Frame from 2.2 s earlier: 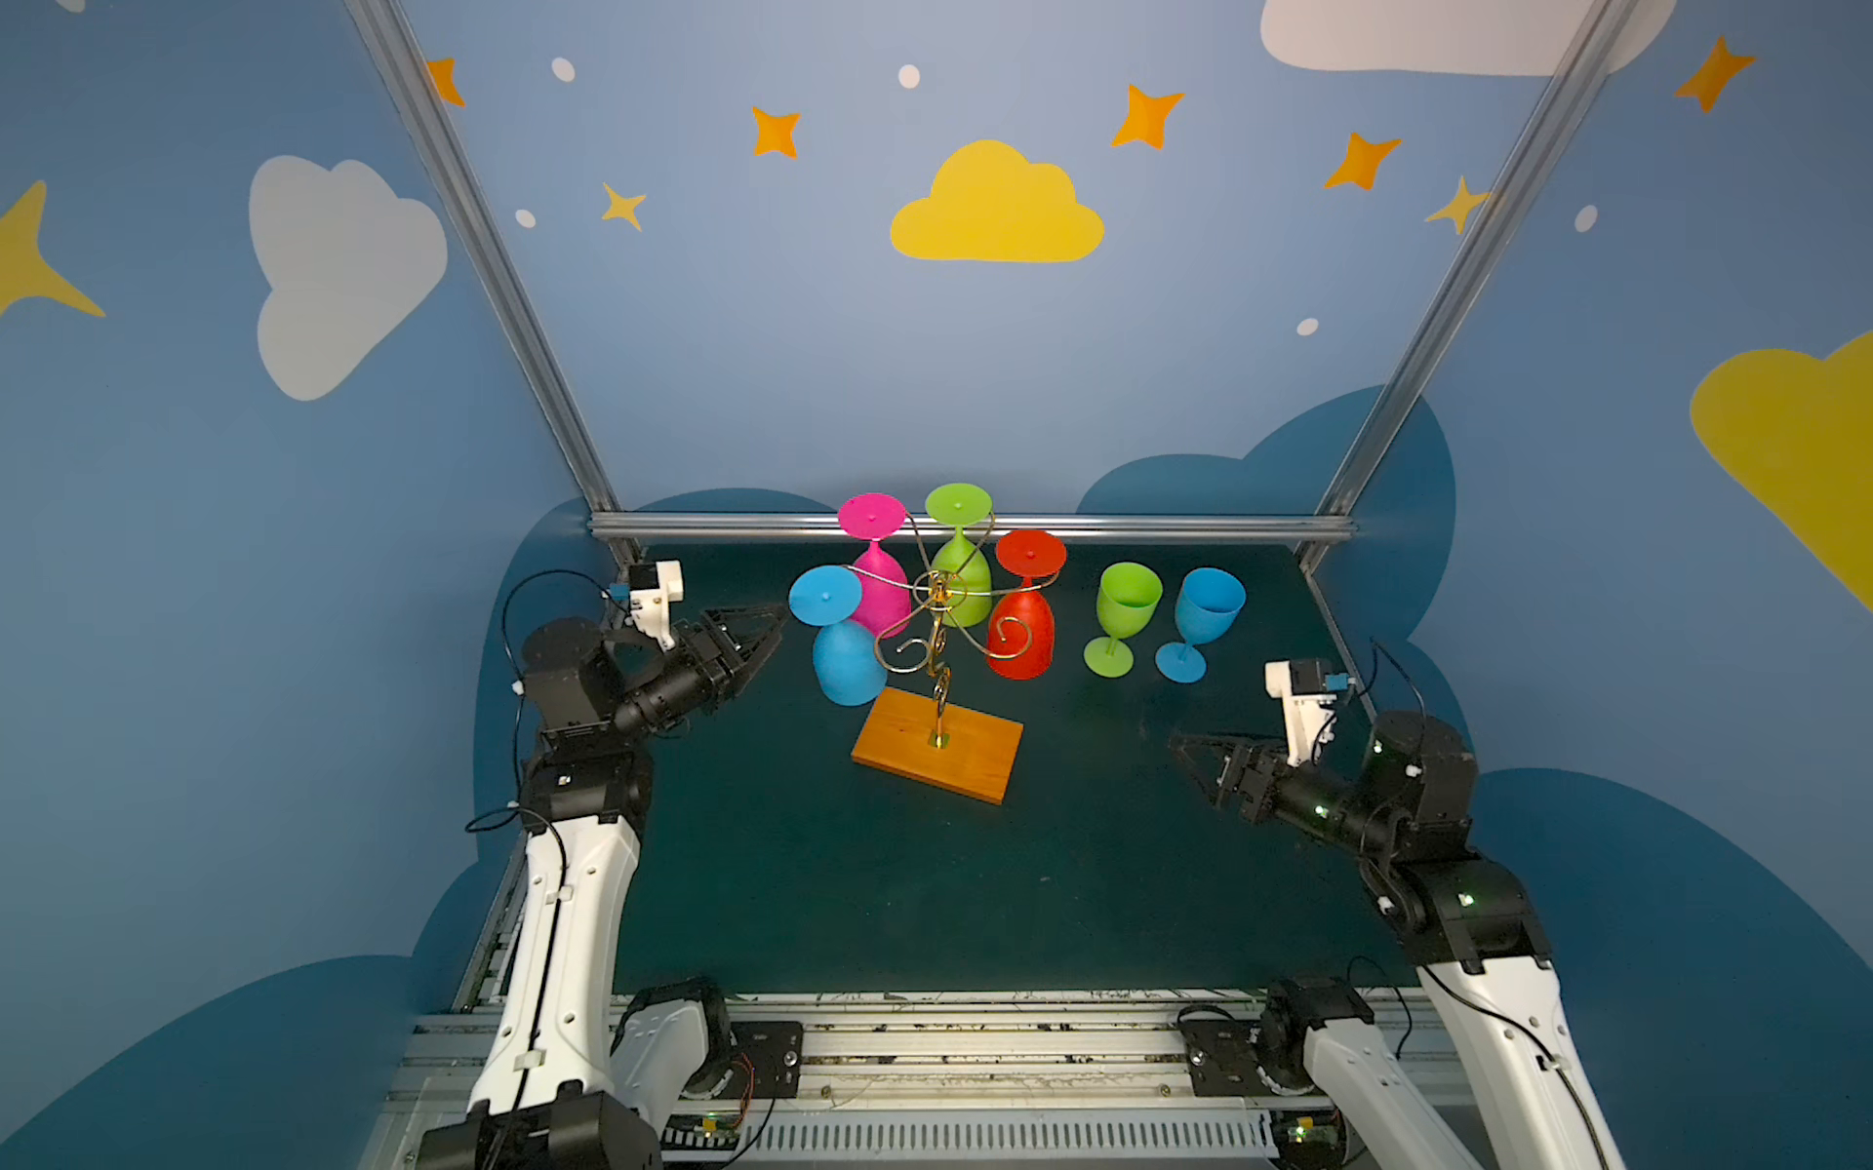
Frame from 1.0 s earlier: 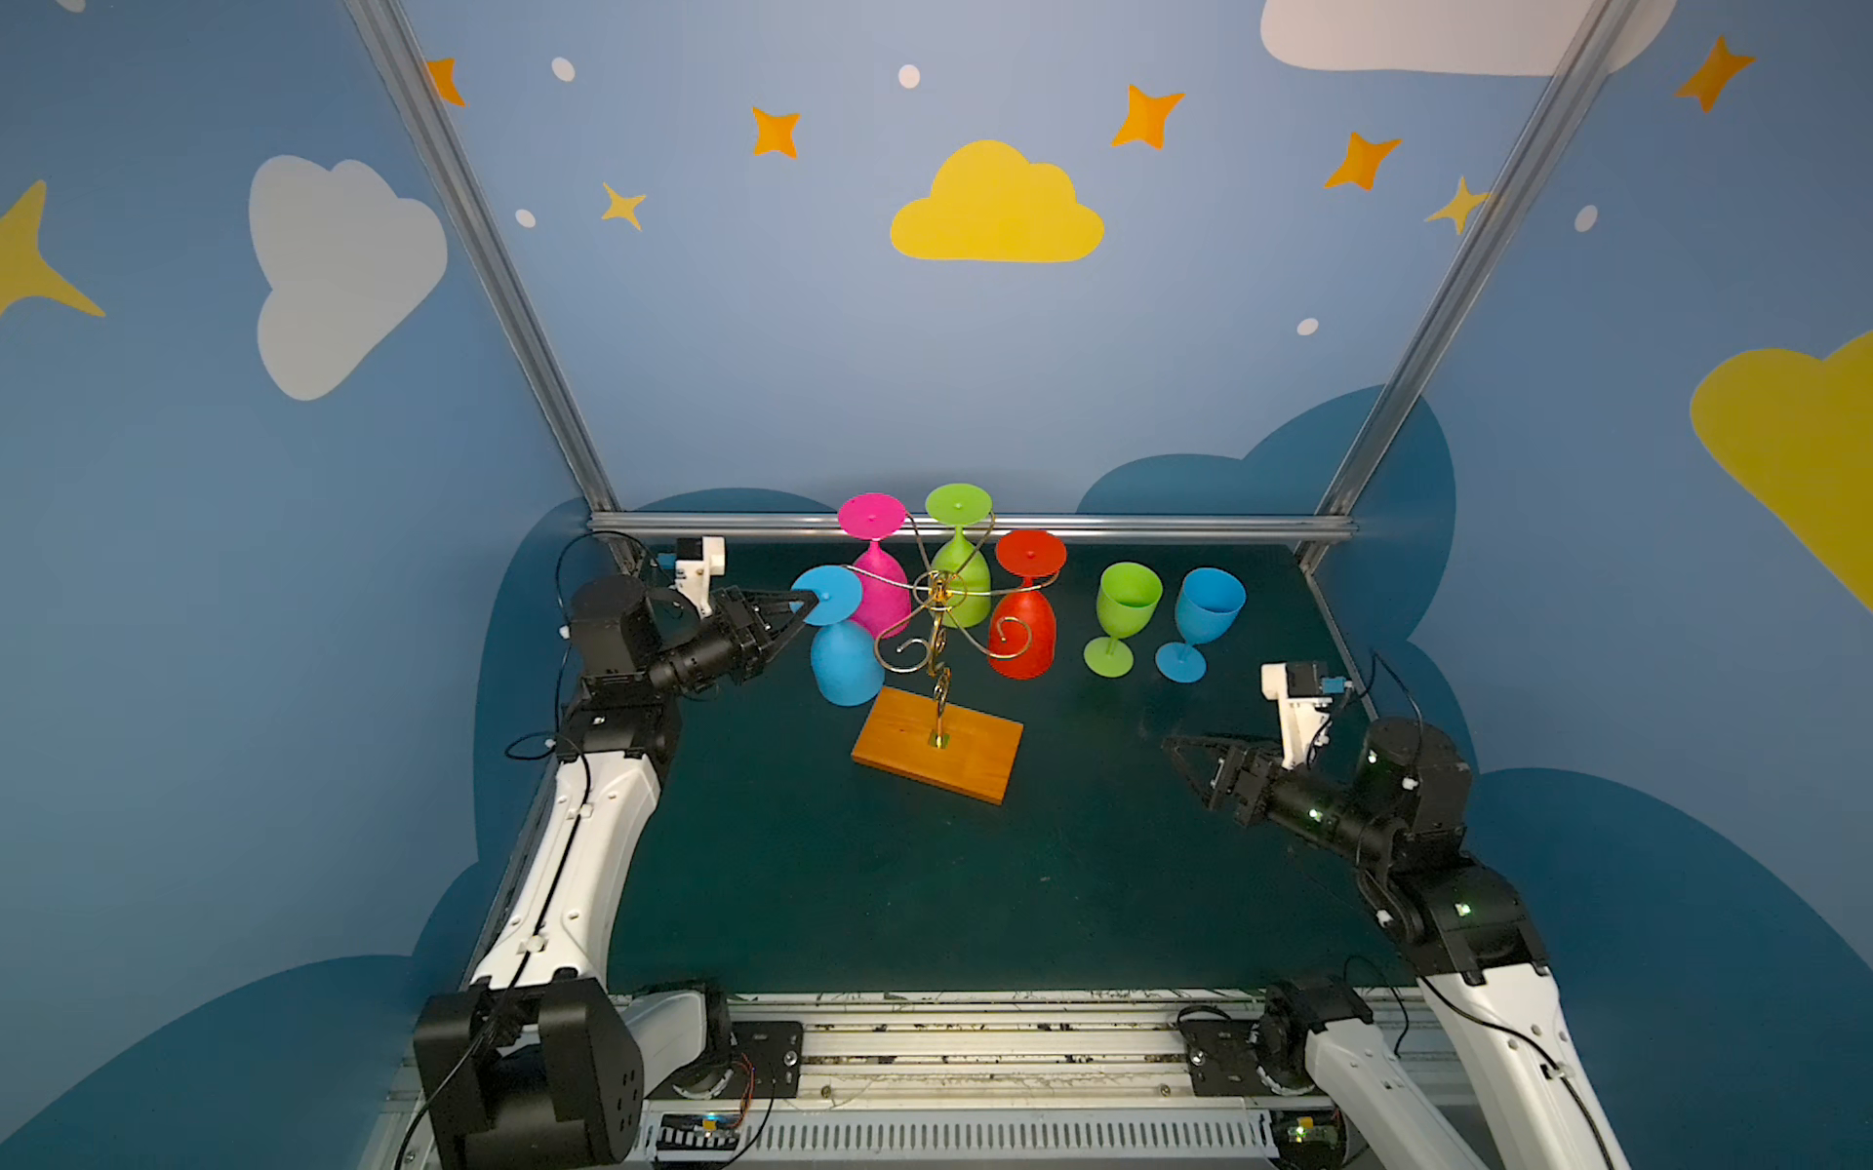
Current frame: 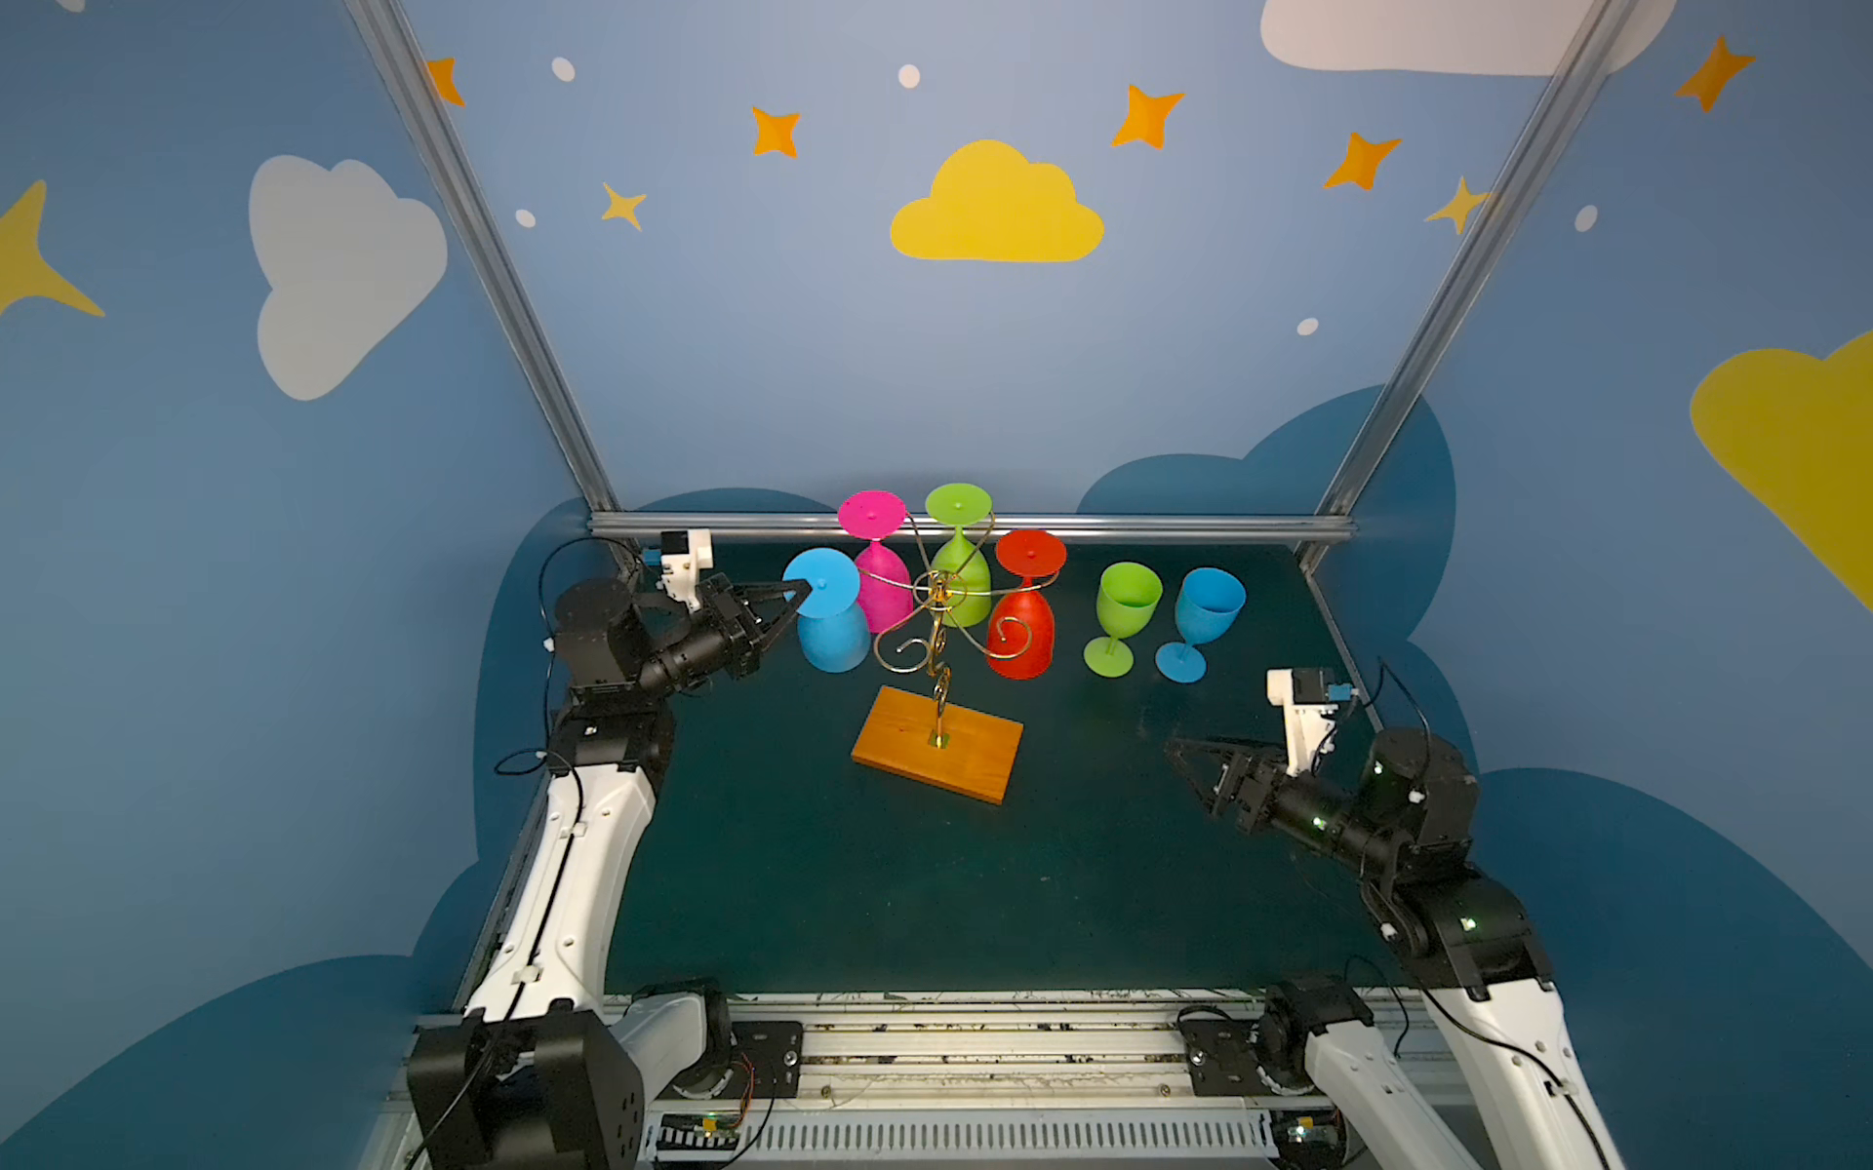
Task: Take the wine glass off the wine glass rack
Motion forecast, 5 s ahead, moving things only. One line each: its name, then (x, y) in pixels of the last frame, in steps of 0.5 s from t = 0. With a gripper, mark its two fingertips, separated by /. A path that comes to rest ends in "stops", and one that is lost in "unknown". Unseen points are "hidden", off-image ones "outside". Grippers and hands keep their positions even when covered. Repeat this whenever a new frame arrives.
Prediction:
blue plastic wine glass: (828, 608) (836, 601) (843, 594) (857, 592) (861, 618) (814, 648) (734, 584) (781, 524) (915, 516) (993, 550) (1005, 573)
left gripper: (811, 588)/(808, 597) (819, 575)/(817, 584) (828, 562)/(825, 570) (841, 566)/(838, 575) (846, 593)/(843, 601) (801, 627)/(800, 635) (719, 574)/(719, 583) (755, 514)/(755, 524) (876, 499)/(876, 510) (952, 525)/(952, 534) (973, 548)/(973, 556)
right gripper: (1165, 755)/(1185, 737) (1166, 756)/(1187, 739) (1168, 758)/(1188, 740) (1168, 758)/(1188, 740) (1168, 759)/(1188, 742) (1168, 762)/(1188, 745) (1173, 751)/(1194, 734) (1150, 712)/(1178, 682) (1092, 681)/(1132, 622) (1020, 674)/(1076, 587) (985, 643)/(1059, 559)

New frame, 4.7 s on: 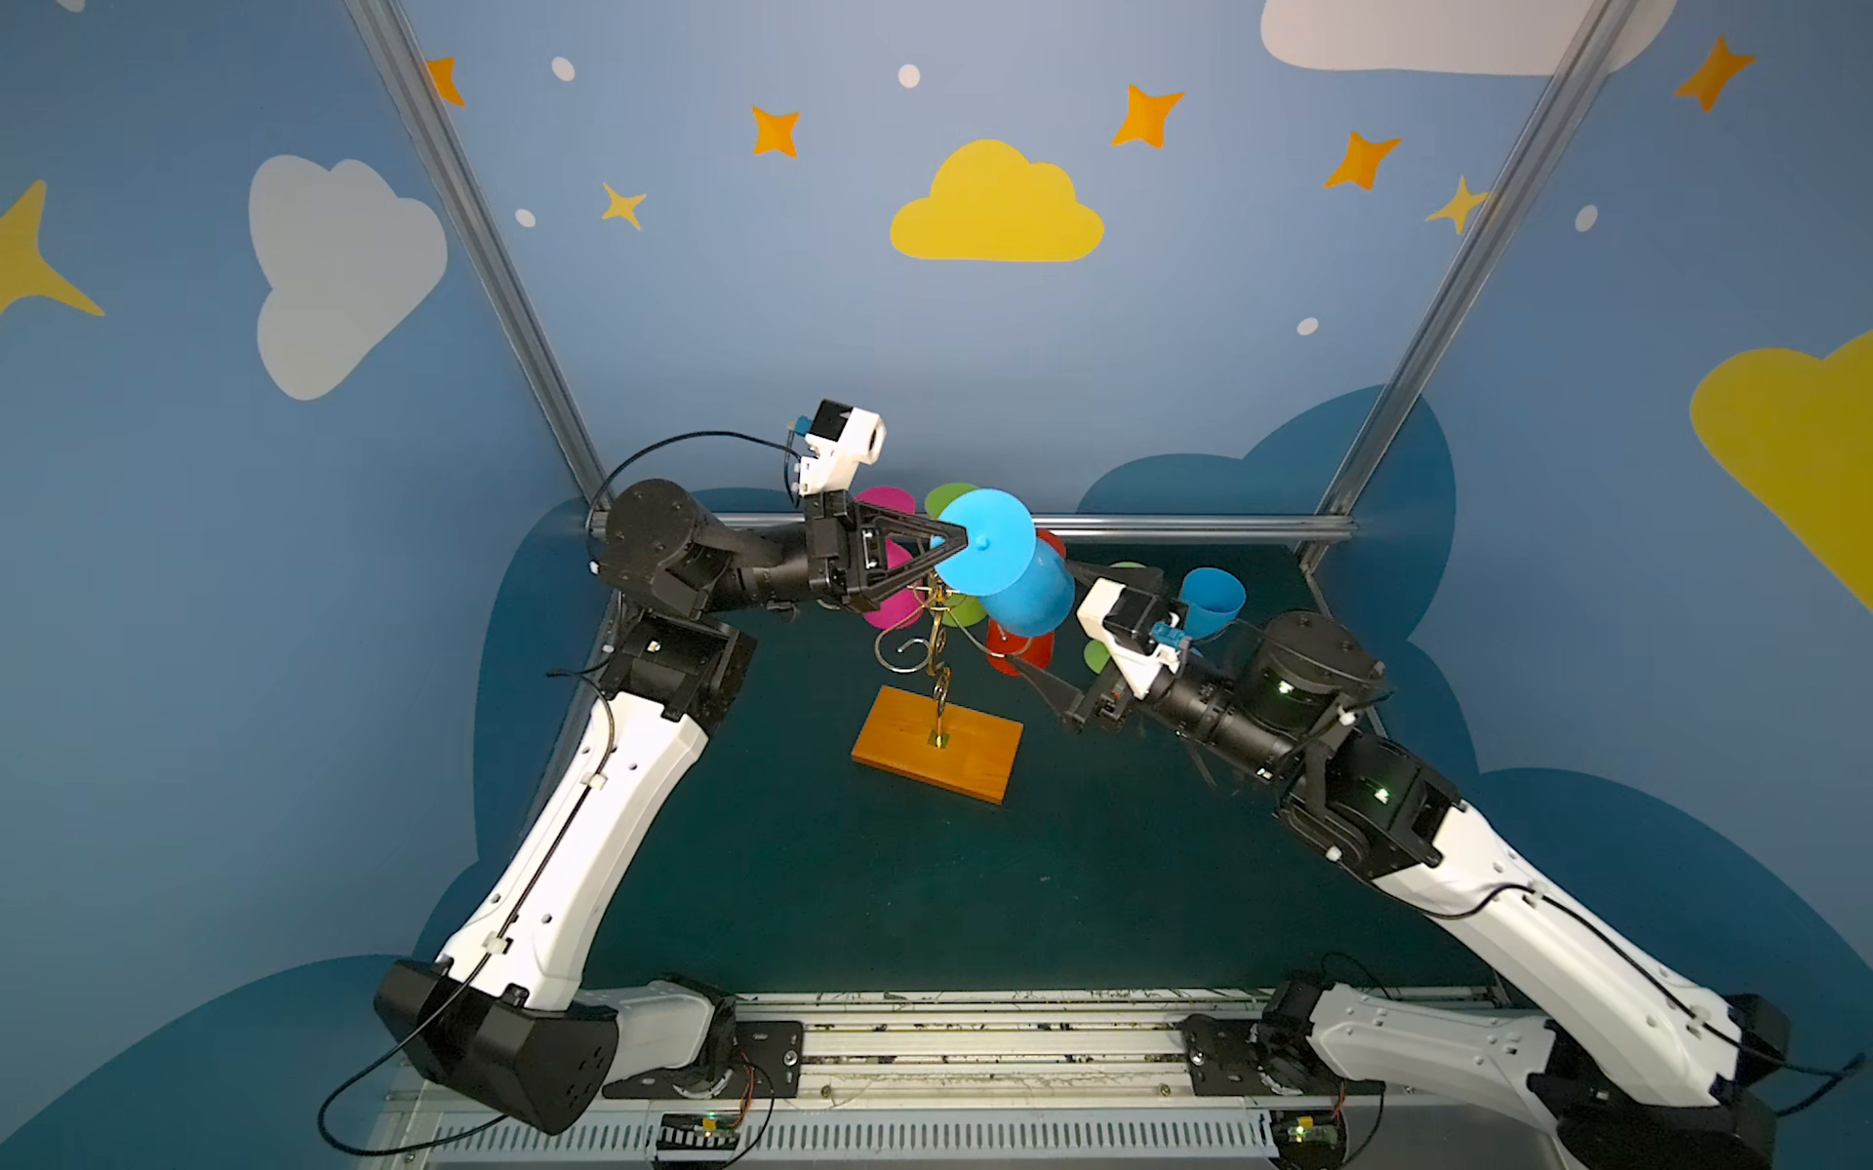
blue plastic wine glass: (1007, 565) (1004, 579) (1016, 594) (1112, 606) (1121, 648) (1079, 680) (1050, 699) (1042, 699) (1019, 649) stops
left gripper: (966, 535)/(966, 544) (978, 556)/(978, 565) (975, 556)/(970, 577) (949, 563)/(953, 593) (976, 575)/(995, 629) (1024, 595)/(1035, 651) (1023, 613)/(1031, 641) (1001, 612)/(1007, 621) (928, 579)/(935, 588) stops
right gripper: (1004, 655)/(1068, 565) (972, 635)/(1054, 556) (977, 642)/(1063, 575) (1056, 676)/(1146, 619) (1079, 722)/(1162, 683) (1048, 746)/(1126, 714) (1026, 761)/(1099, 729) (1037, 758)/(1105, 722) (1105, 729)/(1148, 675) (1107, 701)/(1136, 668) (1091, 680)/(1105, 659)

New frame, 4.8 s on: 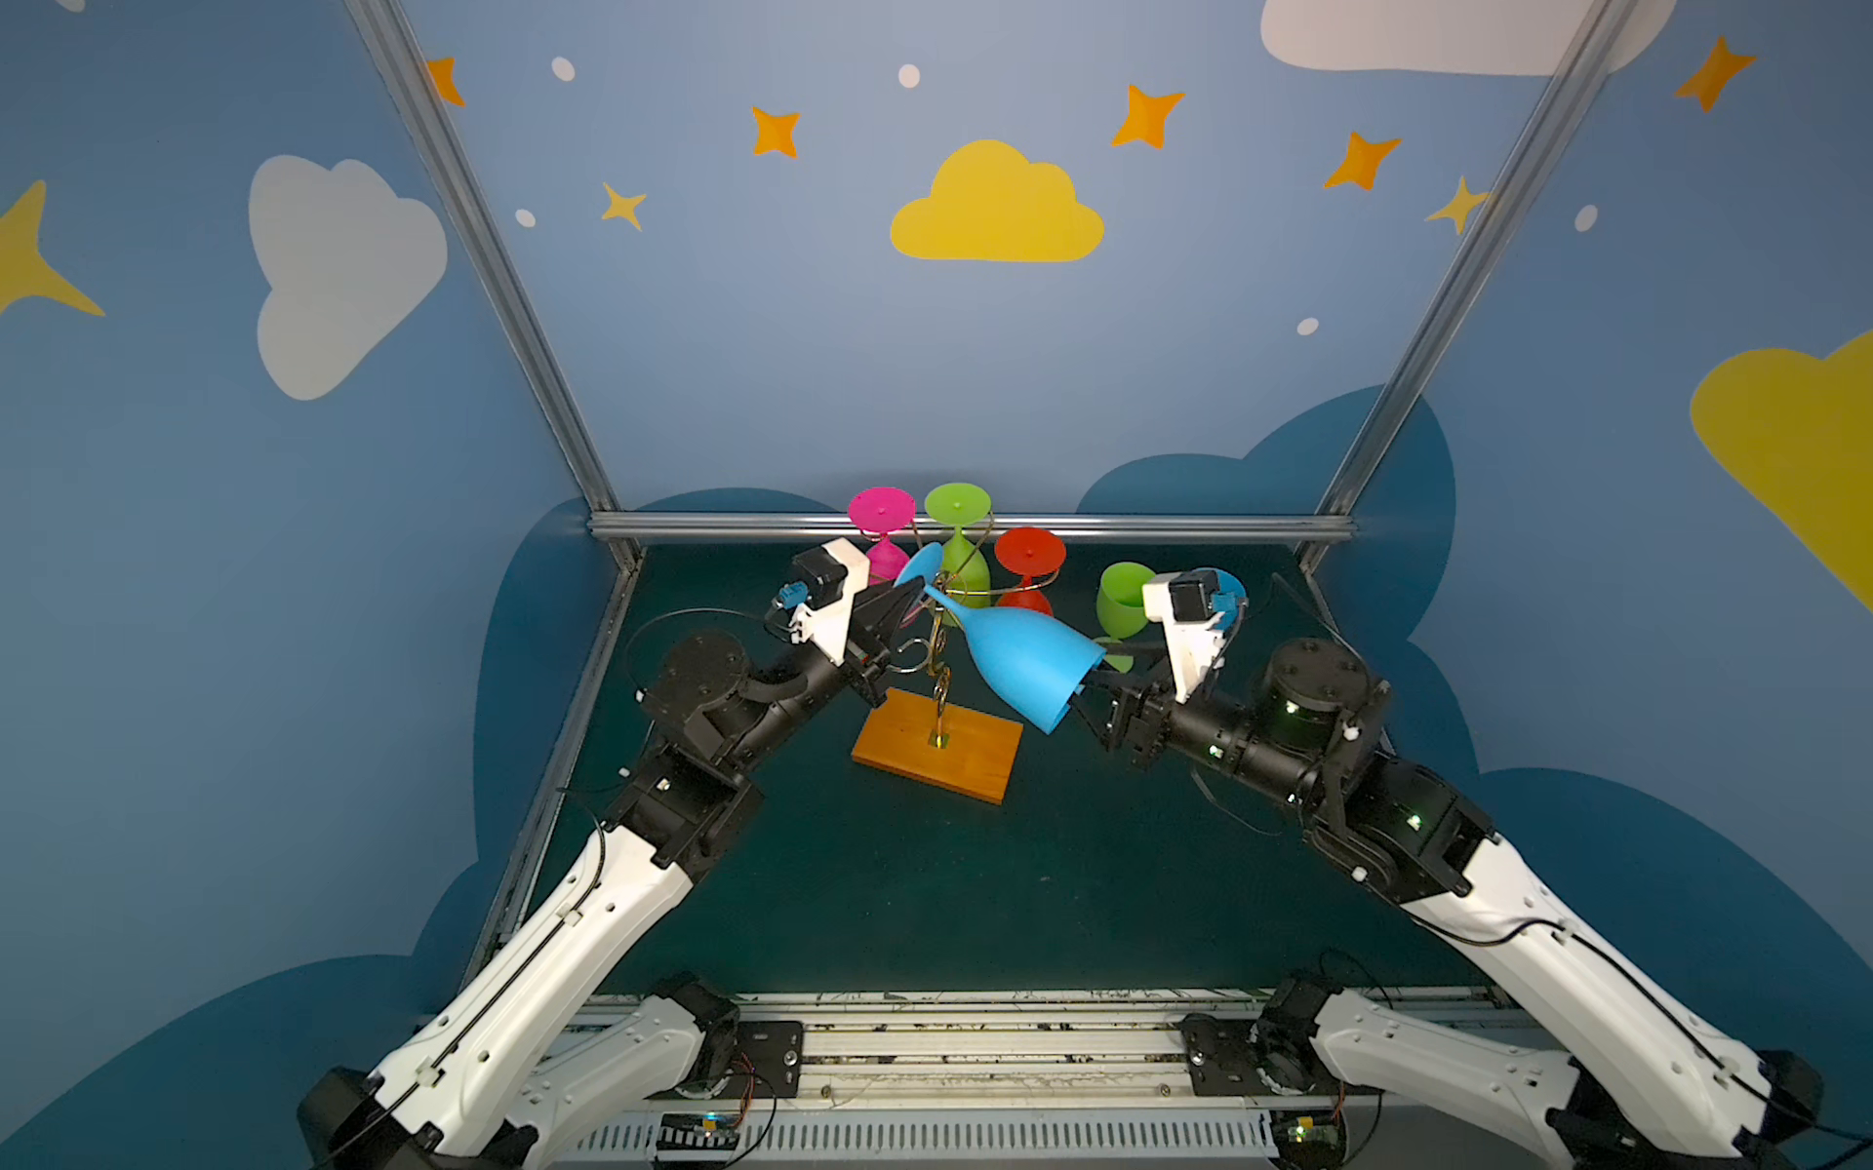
blue plastic wine glass: (1018, 646) (1031, 642) (1185, 669) (1206, 719) (1225, 711) (1273, 664) (1288, 655) (1279, 646) stops
left gripper: (919, 582)/(928, 591) (912, 580)/(935, 596) (831, 570)/(838, 606) (762, 579)/(767, 606) (736, 586)/(742, 607) stops
right gripper: (1086, 682)/(1100, 661) (1098, 677)/(1113, 656) (1248, 704)/(1262, 688) (1242, 724)/(1254, 712) (1247, 701)/(1258, 691) (1293, 649)/(1305, 641) (1308, 635)/(1320, 629) (1299, 623)/(1311, 617) (1306, 626)/(1316, 606) (1316, 627)/(1328, 593) (1324, 629)/(1348, 592)

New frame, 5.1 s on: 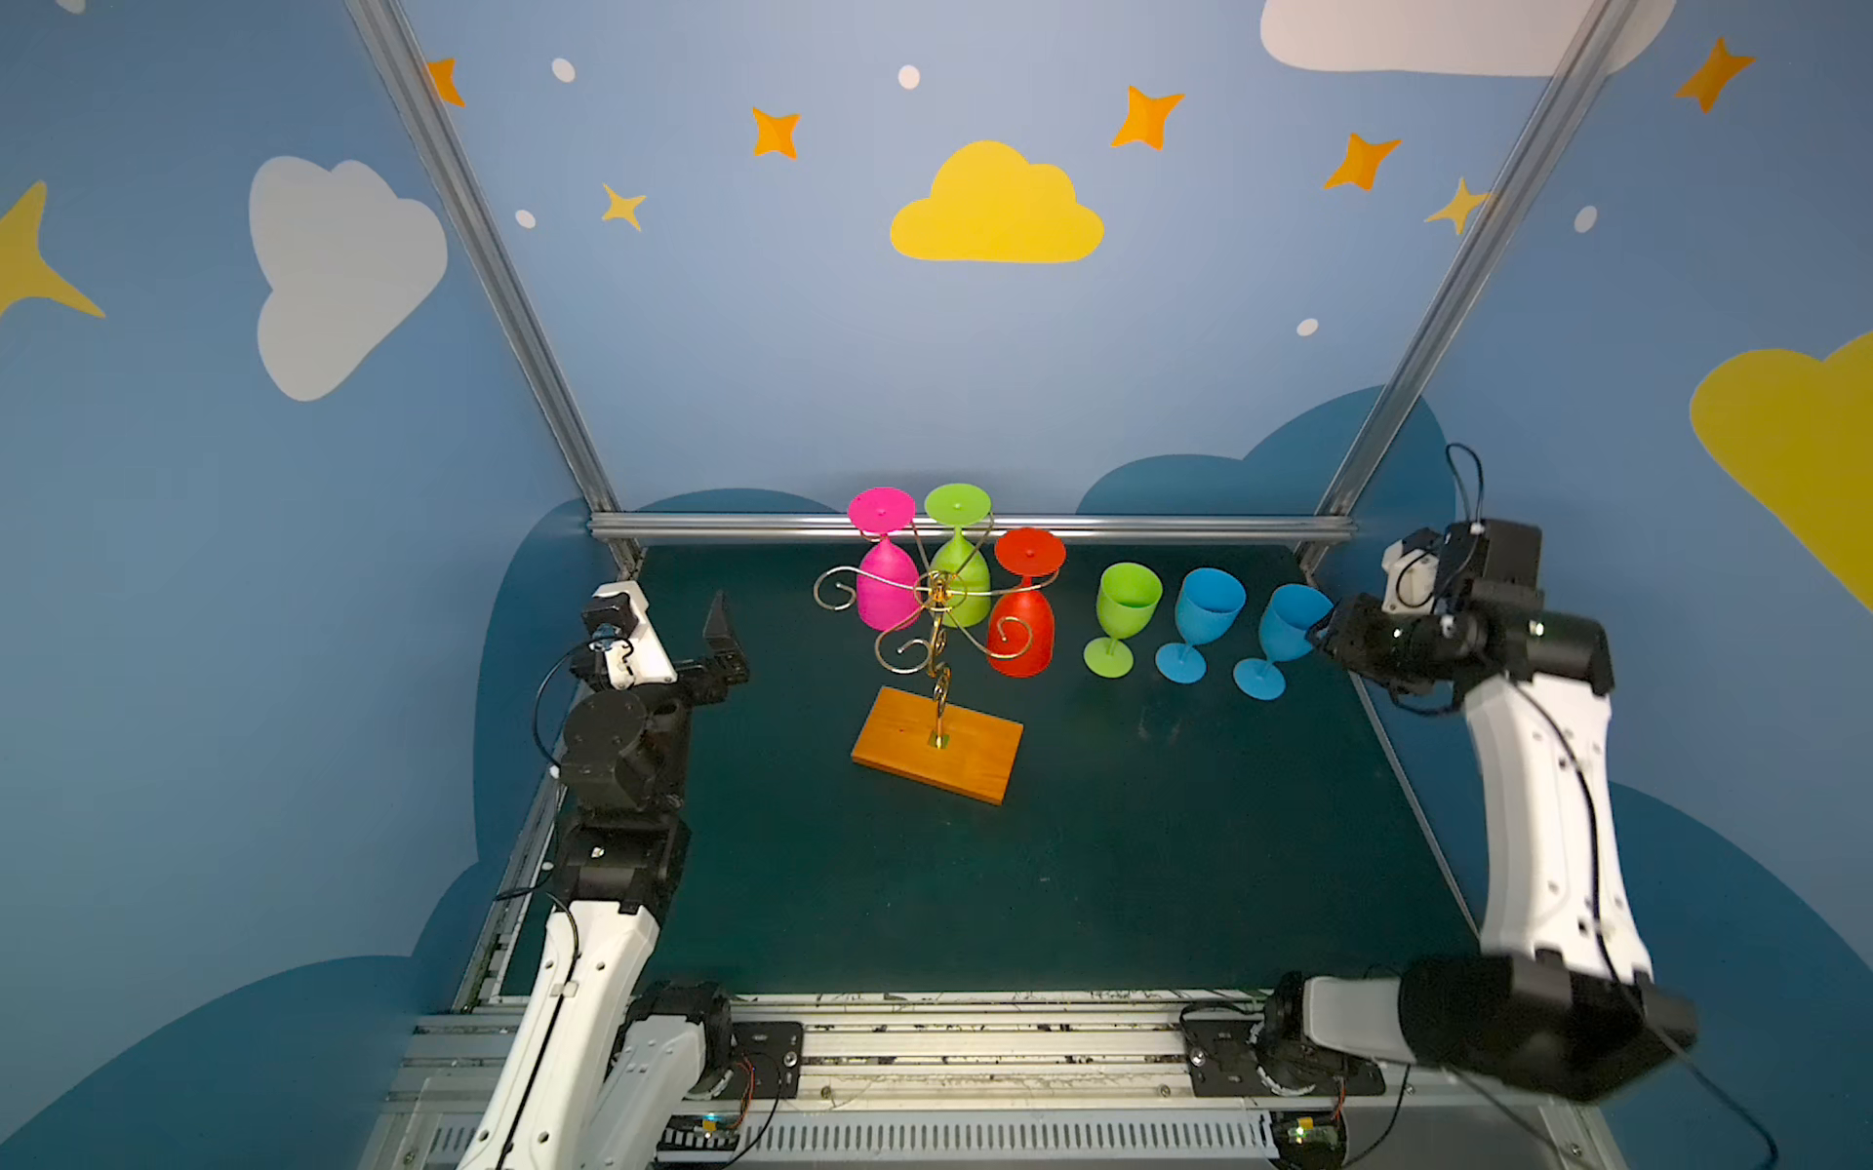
left gripper: (720, 588)/(726, 605) (726, 544)/(735, 570) (762, 515)/(759, 541) (821, 493)/(808, 517) (869, 498)/(855, 521) (876, 504)/(868, 519) (872, 503)/(871, 512) (873, 497)/(871, 506) (877, 487)/(876, 496) (893, 486)/(893, 494) (895, 503)/(893, 512)
right gripper: (1311, 638)/(1338, 605) (1264, 734)/(1276, 714) (1223, 754)/(1239, 733) (1198, 760)/(1218, 742) stops

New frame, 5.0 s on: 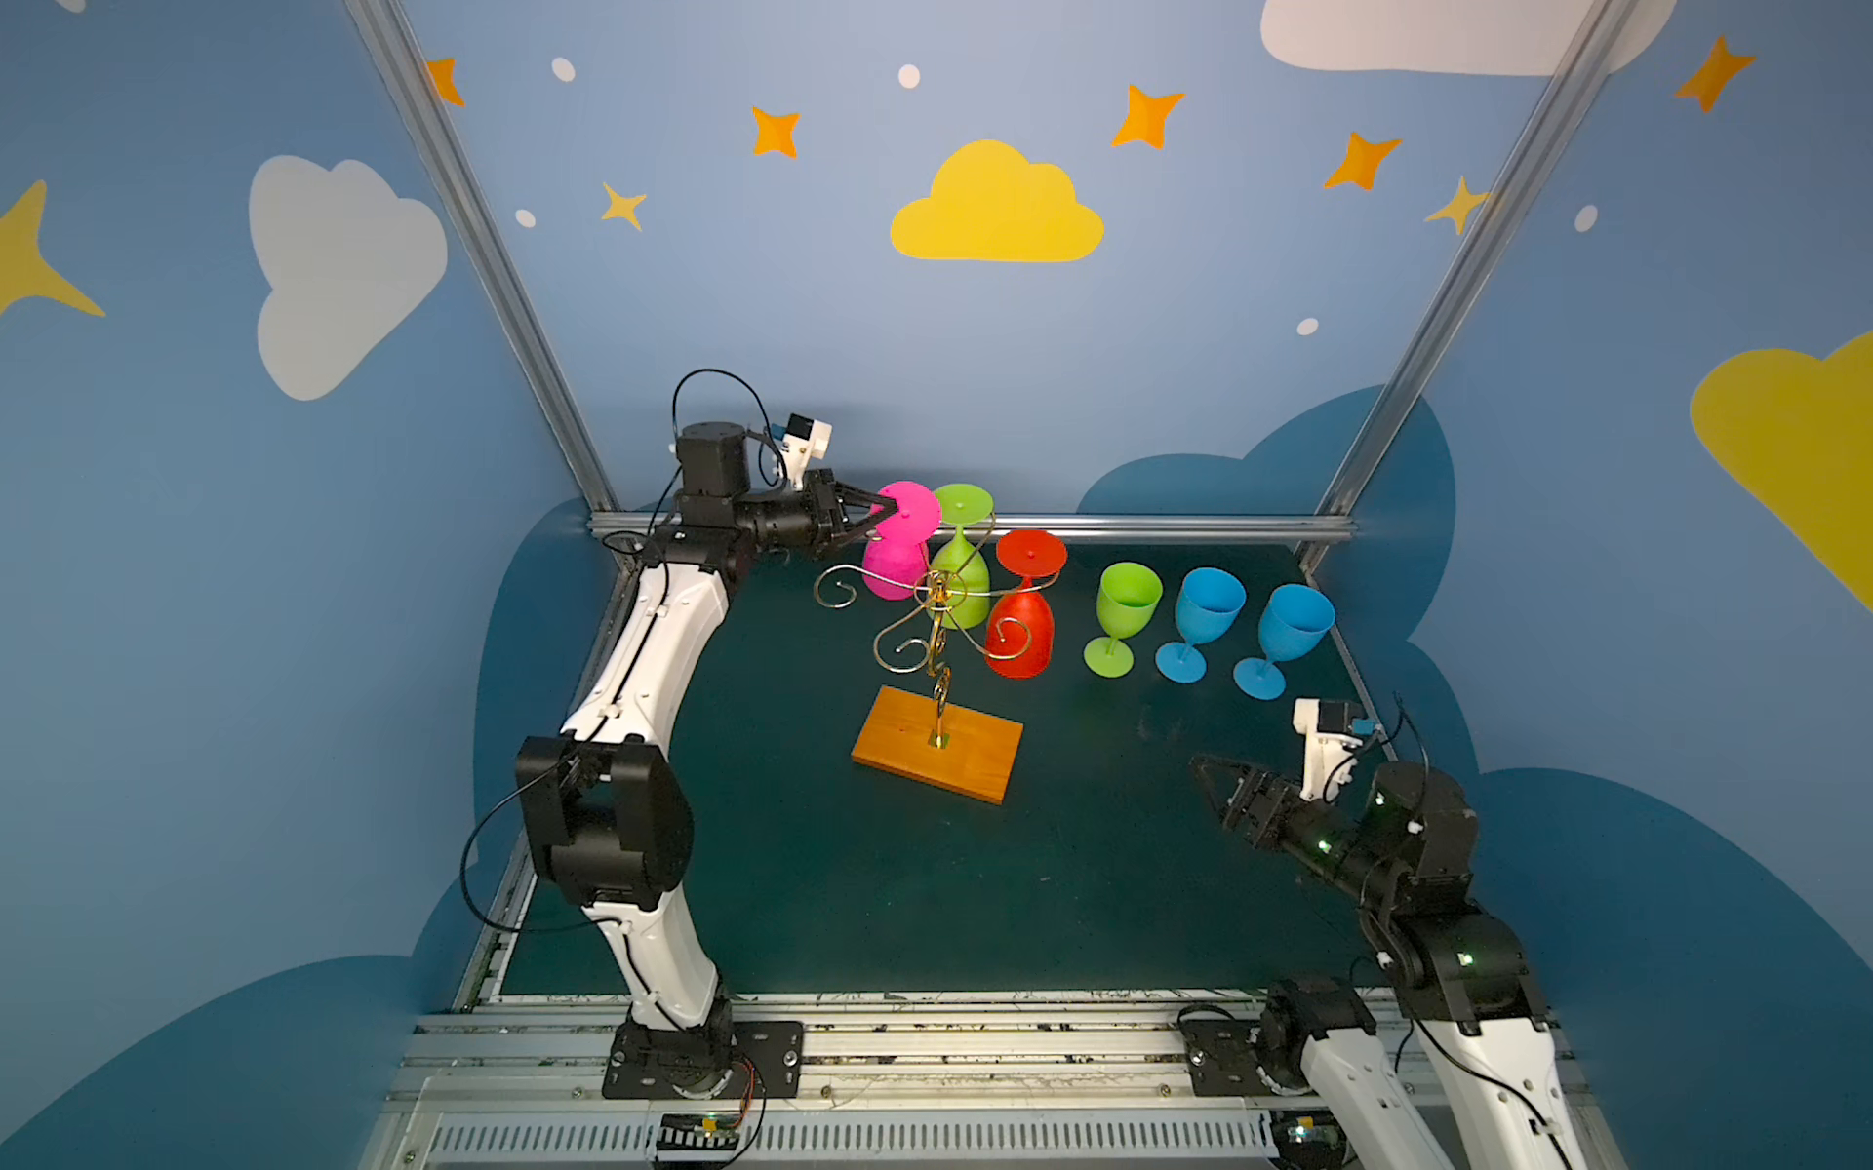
pink plastic wine glass: (898, 541) (884, 550) (834, 546) (770, 518) (763, 459) (893, 469) (993, 528) (1025, 561) (1028, 569) (1088, 584) (1120, 630)
left gripper: (895, 503)/(893, 512) (878, 512)/(878, 521) (825, 510)/(823, 519) (753, 486)/(752, 494) (737, 437)/(737, 447) (862, 442)/(862, 452) (962, 487)/(962, 498) (997, 520)/(997, 530) (1004, 526)/(1002, 536) (1004, 521)/(996, 540) (980, 542)/(1000, 595)
right gripper: (1188, 769)/(1209, 752) (1185, 778)/(1206, 760) (1187, 778)/(1208, 760) (1189, 772)/(1210, 755) (1194, 736)/(1225, 718) (1156, 683)/(1199, 639) (1071, 650)/(1124, 578) (1015, 630)/(1085, 555) (999, 622)/(1073, 554) (1045, 637)/(1125, 589) (1078, 676)/(1160, 646)

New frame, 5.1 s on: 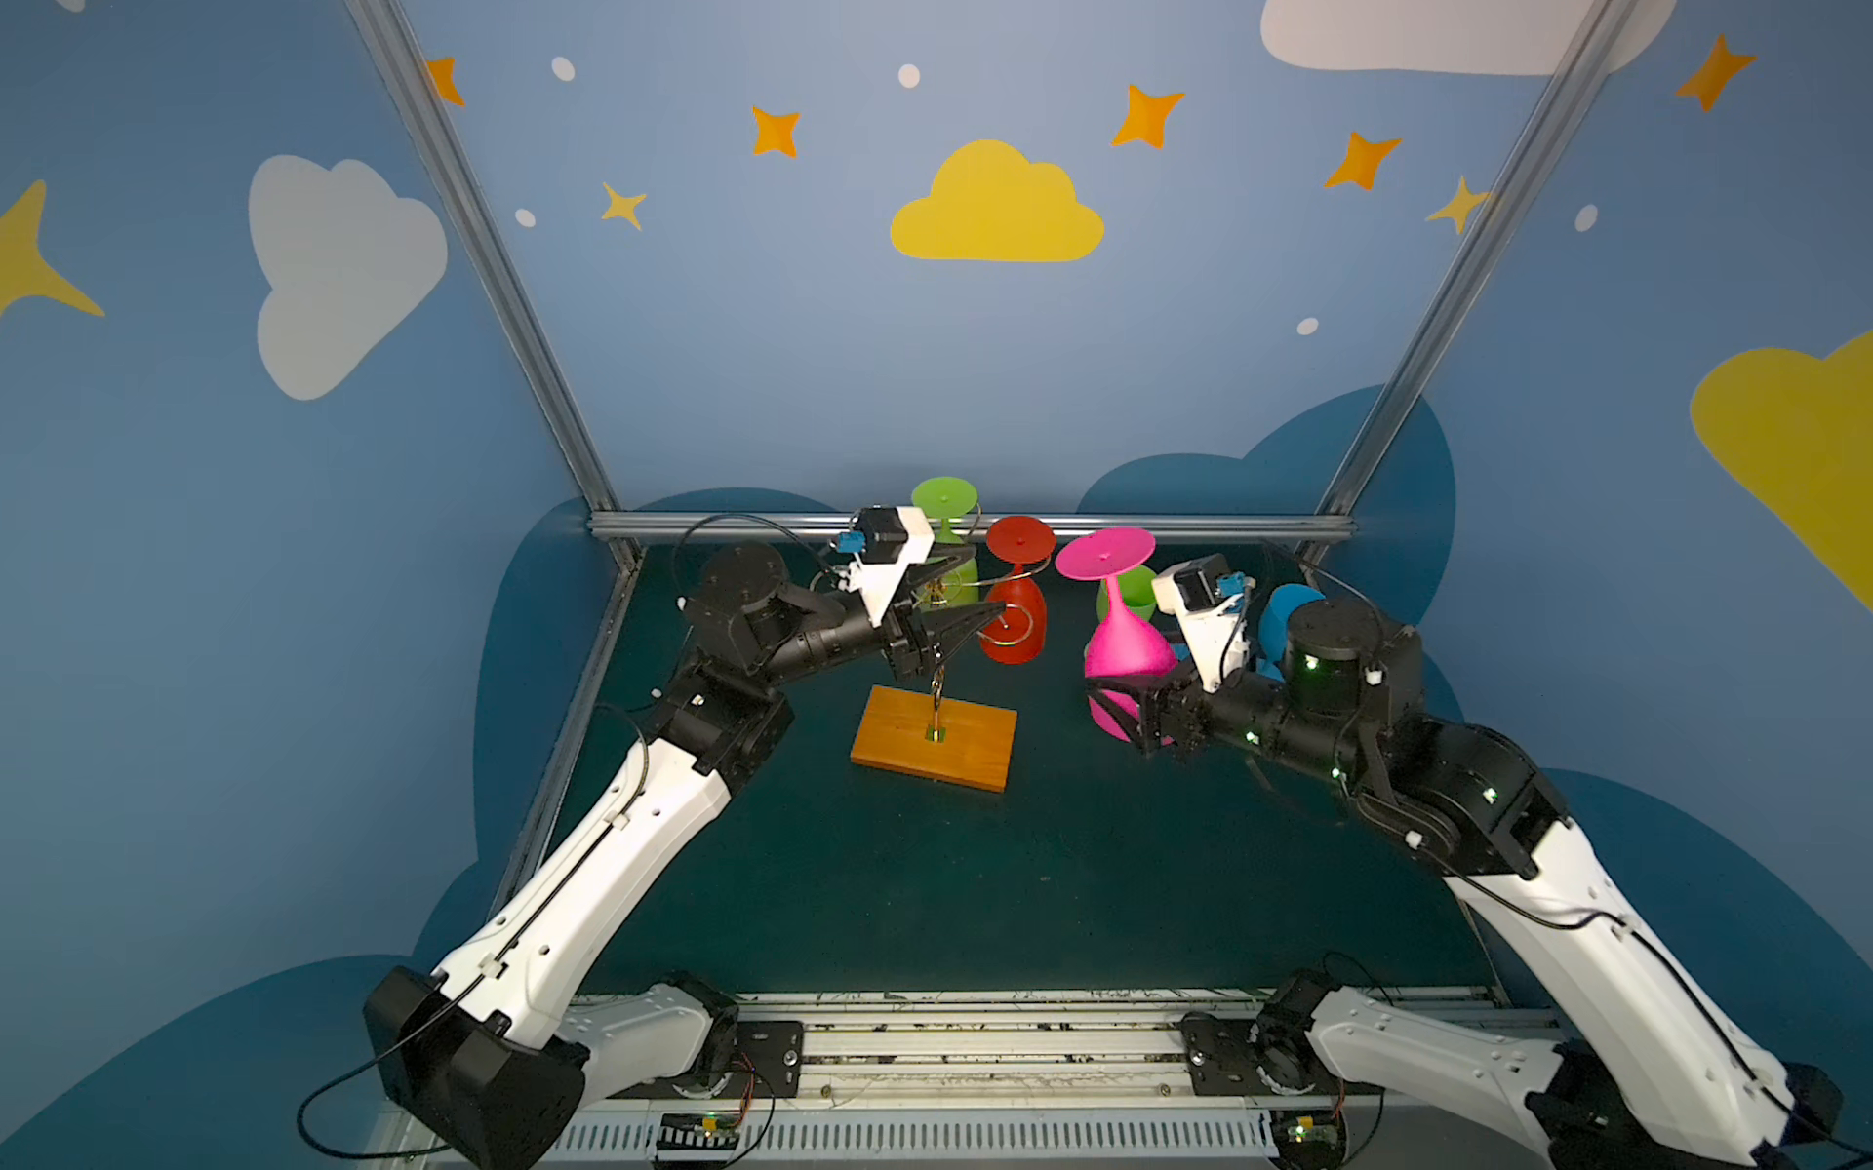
pink plastic wine glass: (1124, 641) (1059, 665) (1027, 673) (1039, 655) (1024, 623) (1021, 629) (1018, 635) (1150, 656) (1245, 695) (1203, 743) (1144, 709)
left gripper: (975, 547)/(1001, 608) (987, 552)/(1005, 608) (992, 576)/(998, 591) (960, 567)/(966, 576) (936, 544)/(939, 556) (939, 550)/(938, 566) (942, 556)/(936, 576) (890, 552)/(890, 572) (823, 553)/(827, 573) (752, 553)/(758, 573) (745, 555)/(751, 576)
right gripper: (1083, 684)/(1165, 658) (1032, 703)/(1108, 675) (995, 711)/(1071, 684) (1027, 705)/(1106, 664) (1130, 696)/(1179, 655) (1102, 676)/(1134, 645) (1074, 655)/(1089, 635) (1214, 695)/(1233, 674) (1303, 741)/(1324, 719) (1247, 766)/(1261, 746) (1174, 703)/(1186, 687)

